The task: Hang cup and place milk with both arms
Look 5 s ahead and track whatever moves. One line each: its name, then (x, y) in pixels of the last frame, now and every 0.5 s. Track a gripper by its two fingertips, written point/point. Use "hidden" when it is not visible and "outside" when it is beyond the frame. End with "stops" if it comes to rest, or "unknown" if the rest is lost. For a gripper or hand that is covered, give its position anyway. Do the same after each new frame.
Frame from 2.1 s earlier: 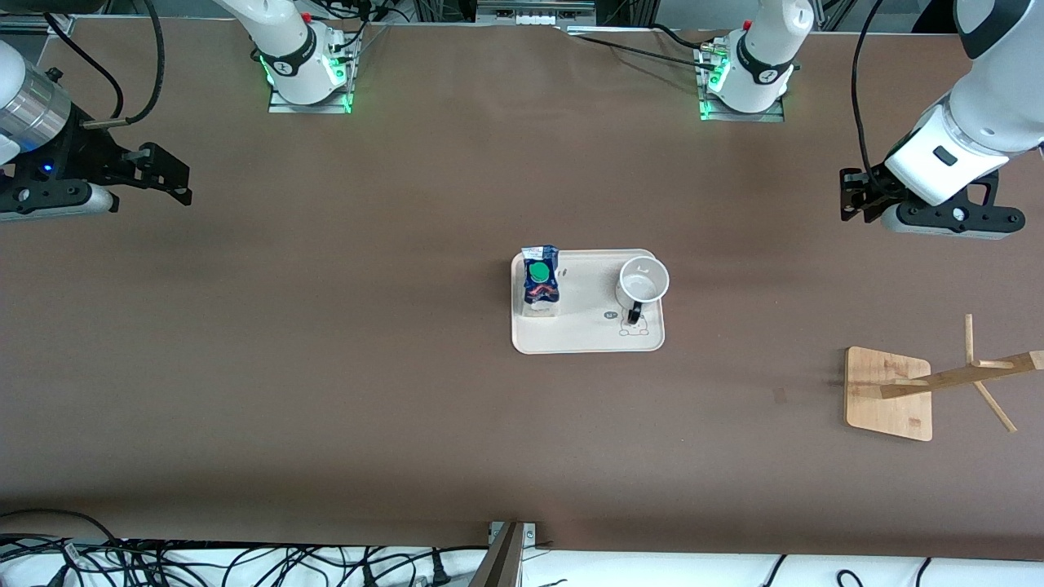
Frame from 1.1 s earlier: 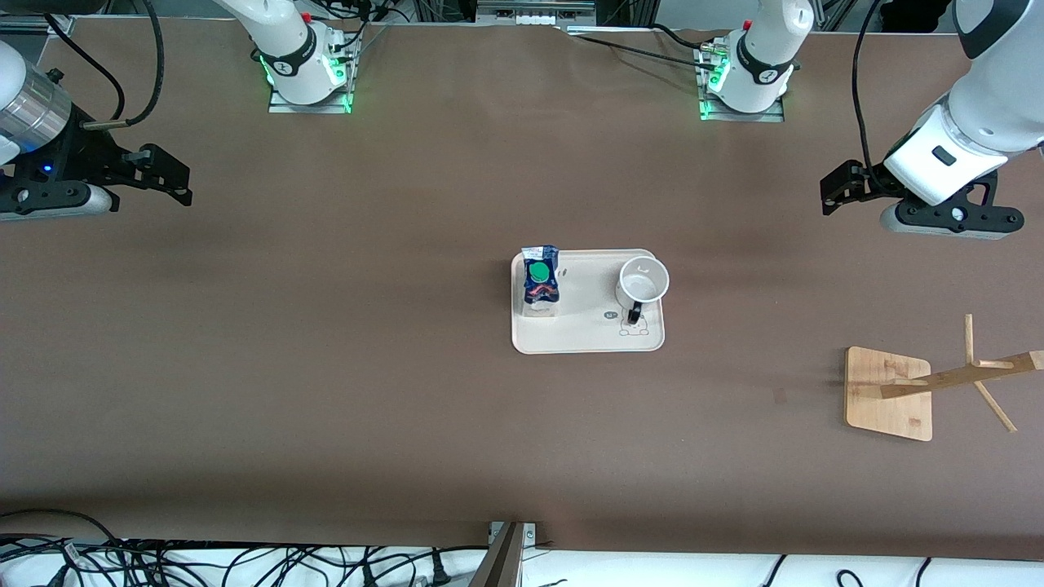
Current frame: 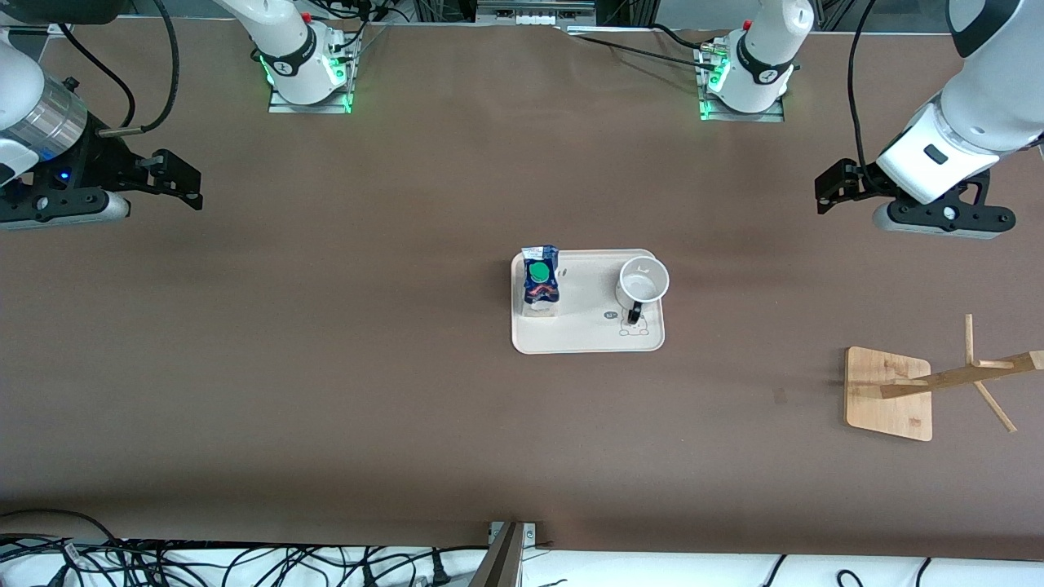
white smiley mug: (643, 284) (643, 284) (643, 284) (643, 284) (643, 284) (643, 284) (643, 284) (643, 284) (649, 290) (707, 316) (828, 348)
robot's left gripper: (822, 208)/(886, 214) (819, 208)/(883, 214) (817, 204)/(881, 210) (815, 203)/(881, 210) (813, 205)/(878, 212) (732, 234)/(789, 248) (617, 270)/(664, 284) (600, 271)/(637, 281) (618, 277)/(624, 279) (667, 317)/(669, 317) (818, 334)/(821, 335)

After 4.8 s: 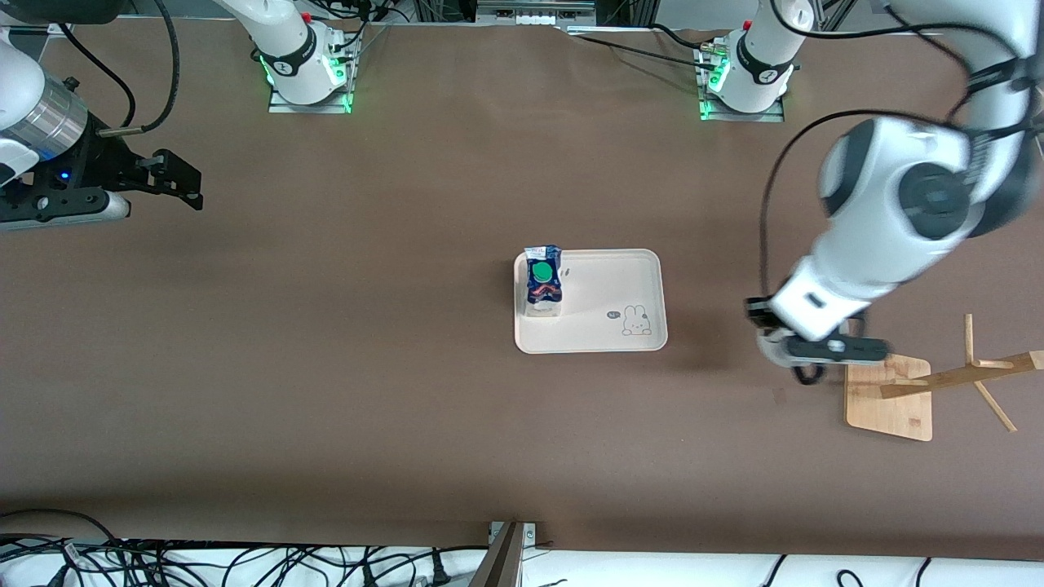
white smiley mug: (791, 344) (891, 354) (953, 347) (970, 361) (958, 376) stops
blue milk carton: (543, 279) (543, 279) (543, 279) (543, 279) (543, 279) (543, 279) (543, 279) (543, 279) (543, 279) (545, 279) (522, 285)
robot's left gripper: (764, 330)/(766, 330) (889, 341)/(892, 341) (923, 328)/(926, 329) (947, 317)/(964, 317) (928, 293)/(989, 298) (898, 264)/(963, 273) (860, 240)/(928, 254) (866, 228)/(933, 235) stops
robot's right gripper: (131, 210)/(197, 205) (131, 210)/(197, 205) (133, 211)/(199, 204) (175, 224)/(238, 215) (299, 226)/(356, 211) (457, 241)/(511, 230) (519, 245)/(569, 234) (515, 257)/(565, 245) (518, 275)/(565, 264) (526, 279)/(555, 272) (522, 275)/(542, 272)

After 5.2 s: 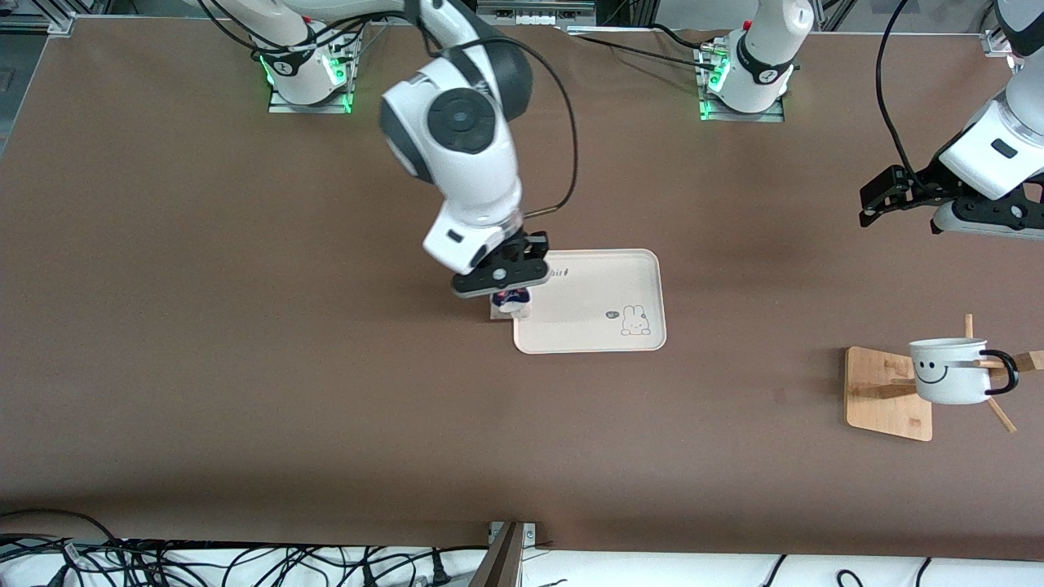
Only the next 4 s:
blue milk carton: (511, 289) (392, 312) (324, 317) (303, 312) (285, 308) stops
robot's left gripper: (864, 222)/(929, 229) (854, 221)/(920, 229) (854, 228)/(920, 236) (837, 224)/(902, 235) stops
robot's right gripper: (496, 279)/(517, 275) (371, 316)/(395, 309) (254, 316)/(277, 311) (250, 315)/(274, 311) (233, 313)/(281, 305) (217, 314)/(268, 305) (160, 292)/(218, 279) (98, 210)/(164, 196) (89, 213)/(156, 199)

